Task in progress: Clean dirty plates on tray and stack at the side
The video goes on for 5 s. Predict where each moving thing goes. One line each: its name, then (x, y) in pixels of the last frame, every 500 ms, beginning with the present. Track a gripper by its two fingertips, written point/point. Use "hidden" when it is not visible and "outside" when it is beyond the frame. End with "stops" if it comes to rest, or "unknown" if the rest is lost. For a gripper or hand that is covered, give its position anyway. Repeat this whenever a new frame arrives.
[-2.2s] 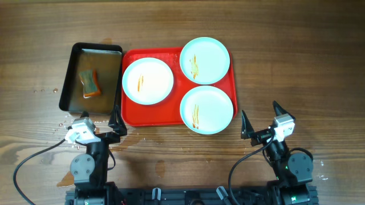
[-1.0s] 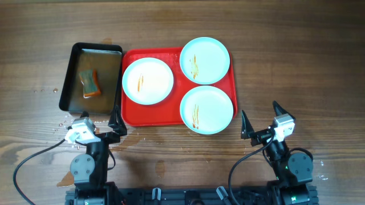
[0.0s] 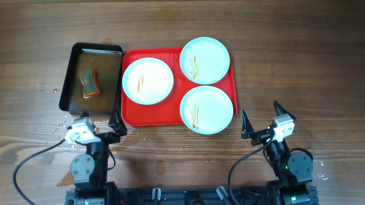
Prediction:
robot's left gripper: (86, 111)/(114, 106) (86, 111)/(114, 106) (84, 108)/(112, 103) (68, 92)/(102, 86) (55, 35)/(94, 29) (73, 40)/(105, 35) (54, 48)/(77, 41) (89, 83)/(105, 76) (89, 85)/(103, 80) (92, 80)/(99, 77) (96, 79)/(96, 79)
robot's right gripper: (243, 110)/(273, 102) (246, 108)/(277, 100) (244, 106)/(275, 95) (232, 67)/(261, 50) (215, 44)/(239, 30) (179, 57)/(198, 47) (175, 53)/(195, 47) (173, 59)/(194, 54) stops

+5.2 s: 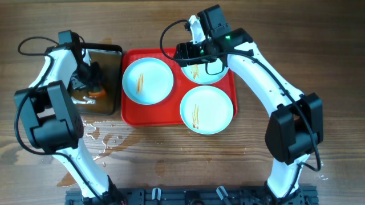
green and orange sponge: (95, 85) (97, 72) (100, 60) (110, 62) (123, 73) (136, 83) (143, 88) (145, 89) (146, 89) (145, 86) (155, 84)
light blue plate: (148, 81) (148, 81) (148, 81) (148, 82) (148, 85) (148, 88) (149, 86) stops
robot's left gripper: (98, 84)/(98, 84) (90, 59)/(90, 59) (98, 59)/(98, 59) (104, 55)/(104, 55) (126, 54)/(126, 54) (144, 79)/(144, 79) (141, 98)/(141, 98) (143, 82)/(143, 82) (144, 96)/(144, 96) (141, 82)/(142, 82) (158, 95)/(158, 95)
robot's right gripper: (175, 58)/(193, 54) (182, 61)/(186, 60) (173, 79)/(179, 79) (169, 80)/(174, 80) (171, 83)/(171, 83) (171, 84)/(171, 84) (171, 85)/(171, 85) (173, 82)/(173, 82) stops

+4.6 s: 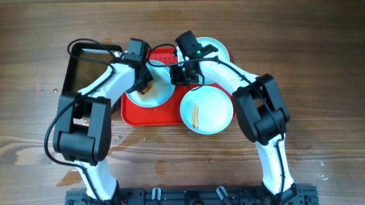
green and orange sponge: (145, 86) (157, 83) (152, 84) (136, 79) (125, 71) (115, 64) (104, 67) (102, 68) stops
light blue plate: (150, 84) (150, 84) (150, 84) (150, 84) (149, 84) (149, 84) (151, 85) (163, 60) (163, 50) (168, 43) (170, 51)
robot's left gripper: (138, 82)/(138, 82) (163, 91)/(163, 91) (146, 79)/(146, 79) (150, 98)/(150, 98) (138, 84)/(138, 84) (114, 62)/(114, 62) (103, 65)/(103, 65) (100, 66)/(100, 65) stops
robot's right gripper: (173, 82)/(173, 82) (173, 82)/(173, 82) (173, 82)/(173, 82) (173, 82)/(173, 82) (173, 82)/(173, 82) (170, 82)/(172, 82) (174, 82)/(175, 82) (188, 56)/(188, 56) (183, 50)/(184, 50) (184, 43)/(184, 43) (186, 51)/(186, 51)

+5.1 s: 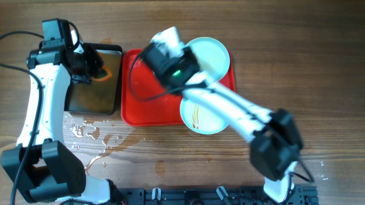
green and orange sponge: (102, 68) (102, 68) (102, 68) (102, 68) (106, 67) (106, 66) (106, 66) (106, 65) (110, 65) (123, 72) (148, 87)
light blue plate: (170, 52) (222, 46) (270, 65) (265, 74) stops
light blue plate: (206, 110) (206, 110) (206, 110) (206, 110) (206, 110) (197, 106) (183, 101) (168, 91) (166, 98) (164, 98) (163, 96)
robot's left gripper: (100, 66)/(100, 65) (99, 66)/(100, 66) (99, 66)/(99, 66) (99, 66)/(100, 66) (104, 64)/(104, 64) (104, 64)/(104, 64) (104, 63)/(104, 63) (104, 63)/(104, 62) (109, 61)/(109, 61) (124, 67)/(124, 67) (151, 83)/(151, 83)
robot's right gripper: (189, 49)/(189, 49) (278, 38)/(278, 38) (291, 82)/(291, 82) (275, 79)/(287, 86) (233, 94)/(244, 97) (227, 114)/(233, 115) (223, 115)/(223, 115) (192, 94)/(192, 94) (183, 90)/(191, 90) (187, 94)/(188, 94) (187, 94)/(187, 94)

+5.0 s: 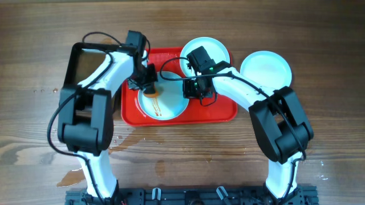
green and orange sponge: (150, 88) (163, 108) (163, 99) (152, 100) (165, 89) (159, 98) (174, 95) (159, 94) (164, 95) (134, 72) (115, 68)
robot's left gripper: (152, 84)/(152, 84) (166, 106)/(166, 106) (159, 95)/(159, 95) (142, 101)/(142, 101) (169, 86)/(169, 86) (161, 102)/(161, 102) (175, 92)/(175, 92) (147, 98)/(147, 98) (171, 96)/(171, 96) (138, 62)/(138, 62) (103, 66)/(103, 66)
robot's right gripper: (187, 94)/(187, 94) (188, 94)/(188, 94) (188, 92)/(188, 92) (185, 94)/(185, 94) (188, 92)/(188, 92) (188, 92)/(188, 92) (188, 92)/(188, 92) (188, 92)/(188, 92) (187, 92)/(187, 92) (184, 90)/(184, 90) (181, 89)/(183, 89)

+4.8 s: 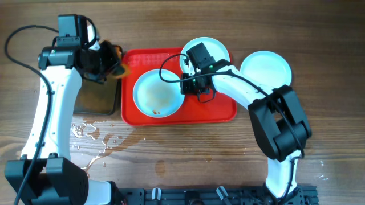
green and orange sponge: (119, 65) (108, 73) (104, 77) (106, 78) (109, 80) (113, 81) (114, 82) (115, 80) (115, 77) stops
light blue plate: (159, 93) (161, 93) (172, 79) (171, 64) (169, 61) (170, 53) (166, 72) (162, 91) (159, 97) (157, 97) (152, 92)
robot's left gripper: (116, 63)/(116, 63) (101, 70)/(101, 70) (101, 71)/(101, 71) (103, 72)/(103, 72) (105, 74)/(105, 74) (110, 76)/(110, 76) (111, 76)/(112, 76) (111, 75)/(112, 75) (112, 70)/(112, 70) stops
robot's right gripper: (183, 90)/(184, 90) (181, 91)/(182, 91) (199, 67)/(200, 67) (194, 57)/(194, 57) (194, 63)/(194, 63) (190, 47)/(191, 47) (187, 67)/(187, 67) (182, 90)/(186, 89) (174, 80)/(185, 73) (173, 83)/(176, 80) (175, 83)/(175, 83)

